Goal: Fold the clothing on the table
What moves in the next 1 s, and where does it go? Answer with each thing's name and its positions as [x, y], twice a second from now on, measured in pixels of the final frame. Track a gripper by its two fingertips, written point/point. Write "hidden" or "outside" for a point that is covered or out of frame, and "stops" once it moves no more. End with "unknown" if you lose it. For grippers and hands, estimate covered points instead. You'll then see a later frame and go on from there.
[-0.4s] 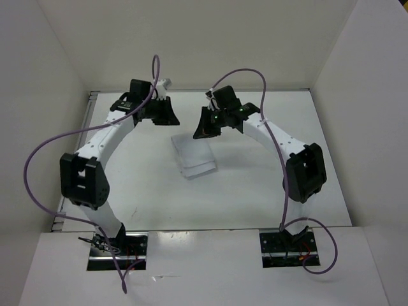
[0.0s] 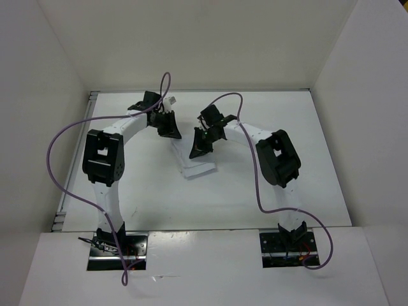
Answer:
robot's left gripper: [181, 137]/[181, 137] [175, 146]/[175, 146] [174, 144]/[177, 144]
robot's right gripper: [190, 157]/[190, 157] [180, 170]/[180, 170] [180, 171]/[180, 171]

